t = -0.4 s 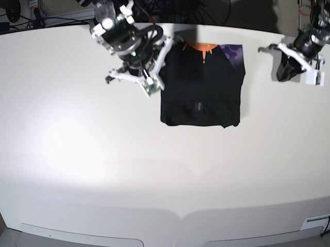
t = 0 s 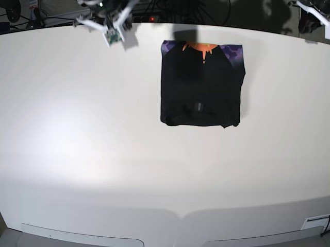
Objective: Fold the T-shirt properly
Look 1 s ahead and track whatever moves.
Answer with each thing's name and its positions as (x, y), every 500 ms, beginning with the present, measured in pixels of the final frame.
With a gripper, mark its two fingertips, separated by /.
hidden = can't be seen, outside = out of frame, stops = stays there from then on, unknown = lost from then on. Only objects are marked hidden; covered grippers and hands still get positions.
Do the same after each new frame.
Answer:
robot's left gripper: (296, 31)/(296, 31) outside outside
robot's right gripper: (134, 30)/(134, 30) outside outside

